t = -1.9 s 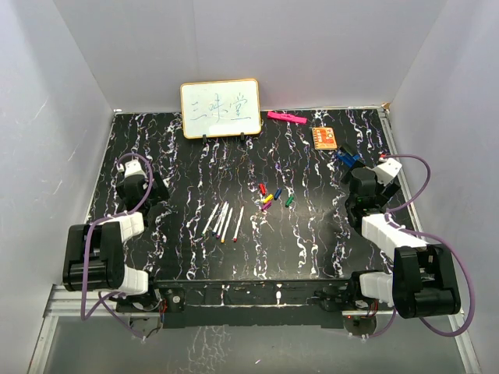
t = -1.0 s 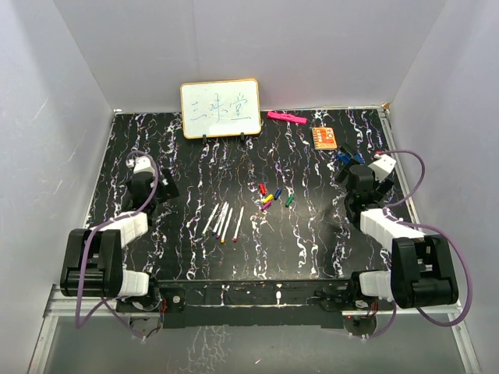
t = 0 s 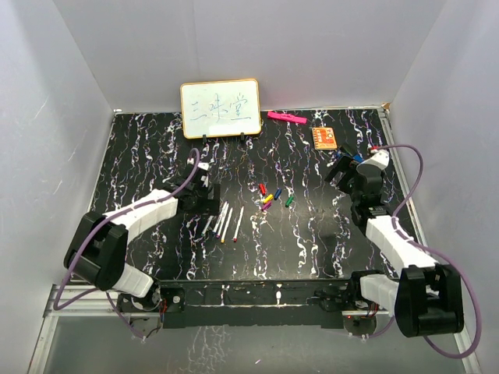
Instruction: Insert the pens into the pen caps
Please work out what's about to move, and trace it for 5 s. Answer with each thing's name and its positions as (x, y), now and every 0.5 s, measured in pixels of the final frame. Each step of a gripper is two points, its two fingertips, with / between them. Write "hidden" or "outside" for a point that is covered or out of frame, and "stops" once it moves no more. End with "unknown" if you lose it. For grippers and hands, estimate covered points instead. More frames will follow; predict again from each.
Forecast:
robot's left gripper: (190, 209)/(216, 211) (187, 213)/(212, 215) (191, 216)/(206, 218) (194, 219)/(208, 222) (198, 220)/(210, 223) (200, 222)/(211, 225) (203, 222)/(211, 225) (207, 223)/(212, 225) (208, 224)/(210, 225) (207, 224)/(210, 225) (207, 219)/(210, 220)
robot's right gripper: (330, 167)/(354, 178) (332, 152)/(356, 163) (330, 156)/(354, 166) (329, 159)/(352, 169) (328, 161)/(351, 172) (328, 161)/(351, 172) (329, 160)/(352, 171) (329, 160)/(353, 171) (327, 161)/(351, 171) (325, 164)/(349, 174) (311, 174)/(329, 179)

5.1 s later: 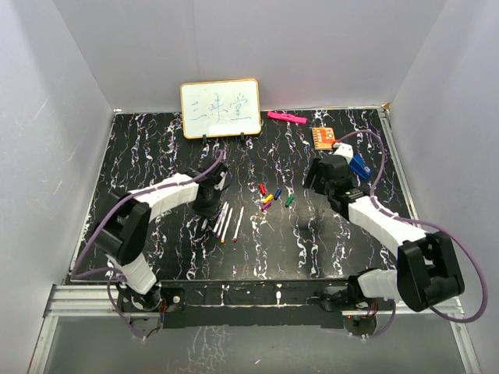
white pen with green tip: (208, 215) (204, 205) (205, 199) (206, 198) (208, 200) (215, 202) (233, 202) (249, 199) (257, 197) stops
green pen cap: (289, 200) (289, 200) hidden hidden hidden hidden hidden (266, 167) (263, 169) stops
robot's left gripper: (206, 217)/(209, 218) (204, 207)/(207, 208) (203, 203)/(206, 203) (205, 205)/(208, 206) (207, 206)/(210, 207) (213, 208)/(216, 209) (231, 206)/(233, 207) (250, 205)/(252, 206) (261, 204)/(262, 205) stops
robot's right gripper: (308, 178)/(324, 183) (293, 192)/(305, 195) (285, 196)/(295, 198) (288, 198)/(295, 200) (289, 198)/(291, 199) (289, 198)/(292, 198) (273, 165)/(276, 165) (266, 167)/(267, 167) (263, 167)/(264, 166) stops

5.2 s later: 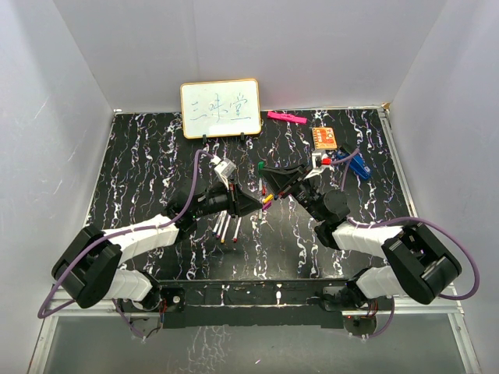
white pen with green tip: (260, 198) (260, 198) (260, 198) (260, 198) (261, 197) (261, 195) (262, 193) (259, 191) (254, 178) (241, 161) (219, 164)
green pen cap: (261, 168) (260, 169) (260, 170) (260, 170) (260, 170) (260, 171) (260, 173) (259, 170) (255, 157) (242, 140) (219, 145)
robot's left gripper: (262, 204)/(263, 205) (262, 204)/(263, 205) (262, 204)/(263, 205) (262, 204)/(263, 205) (262, 203)/(264, 204) (263, 201)/(264, 202) (263, 197)/(264, 198) (260, 191)/(262, 192) (254, 186)/(256, 187) (242, 168)/(244, 168) (216, 161)/(219, 161)
robot's right gripper: (261, 168)/(262, 167) (260, 169)/(261, 168) (260, 169)/(261, 168) (260, 169)/(261, 168) (259, 170)/(261, 169) (260, 172)/(261, 171) (260, 174)/(261, 173) (258, 172)/(260, 171) (256, 174)/(258, 173) (243, 176)/(244, 175) (265, 163)/(290, 161)

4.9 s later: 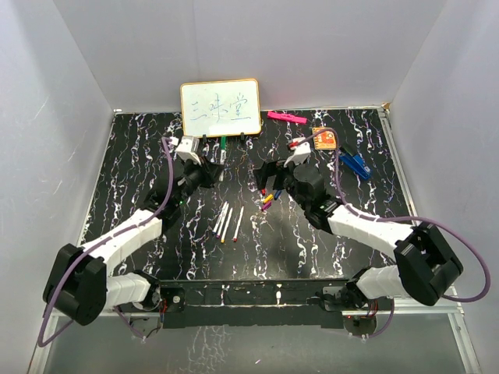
white pen with green tip: (222, 163) (209, 166) (202, 179) (199, 183) (197, 184) hidden hidden (197, 184) stops
green pen cap: (223, 143) (210, 149) (203, 162) hidden hidden hidden hidden (198, 169) stops
robot's left gripper: (221, 165)/(224, 165) (208, 168)/(211, 168) (201, 181)/(204, 180) (194, 184)/(207, 182) (188, 178)/(205, 176) (198, 207)/(215, 210) (200, 214)/(216, 218) (203, 221)/(217, 225) (208, 219)/(220, 222) (214, 218)/(221, 220) (213, 220)/(220, 223)
robot's right gripper: (254, 169)/(280, 164) (278, 156)/(302, 158) (279, 157)/(302, 159) (279, 158)/(302, 160) (280, 158)/(303, 160) (296, 159)/(301, 160) (293, 165)/(295, 166) (295, 164)/(296, 164) (293, 164)/(298, 165) stops

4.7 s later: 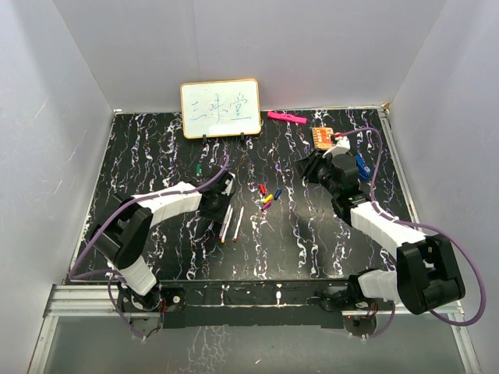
white pen with blue tip: (217, 215) (217, 215) (217, 215) (217, 215) (215, 209) (214, 196) stops
robot's left gripper: (214, 220)/(221, 222) (213, 220)/(220, 223) (214, 219)/(217, 220) (214, 220)/(216, 221) (213, 218)/(215, 219) (212, 196)/(215, 197) (212, 203)/(215, 204) stops
robot's right gripper: (295, 162)/(300, 163) (296, 166)/(300, 166) (296, 168)/(300, 169) (297, 168)/(300, 169) (302, 177)/(304, 177) (289, 179)/(292, 179) (277, 183)/(282, 184) (278, 187)/(285, 189) (277, 189)/(284, 191) stops

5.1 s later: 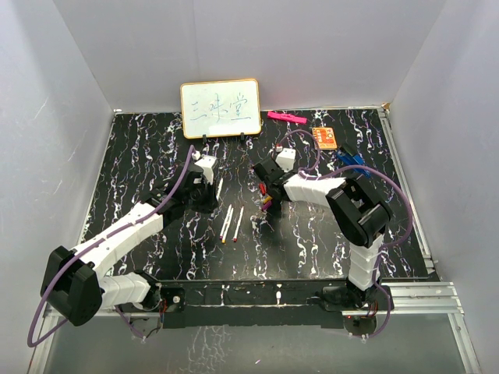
white pen with blue tip: (218, 197) (224, 198) (239, 195) (257, 194) (264, 192) (264, 191) (264, 191) (263, 191) (263, 191) (262, 190) (258, 187)
blue pen cap: hidden hidden hidden (271, 157) (271, 157) (269, 160) (269, 161) (266, 164) (264, 167) (262, 169) (258, 167)
robot's left gripper: (216, 203)/(218, 204) (223, 203)/(225, 204) (239, 202)/(242, 203) (259, 203)/(261, 204) (264, 200)/(266, 201) (264, 198)/(266, 199) (265, 198)/(266, 199) (264, 197)/(266, 199) (263, 196)/(265, 197) (262, 194)/(264, 195) (259, 189)/(261, 190)
robot's right gripper: (277, 190)/(280, 191) (278, 185)/(281, 185) (276, 154)/(278, 154) (273, 156)/(275, 155) (271, 152)/(273, 152) (270, 155)/(272, 154) (270, 155)/(272, 155) (268, 159)/(270, 158) (264, 163)/(266, 163) (260, 168)/(262, 167) (258, 167)/(259, 166)

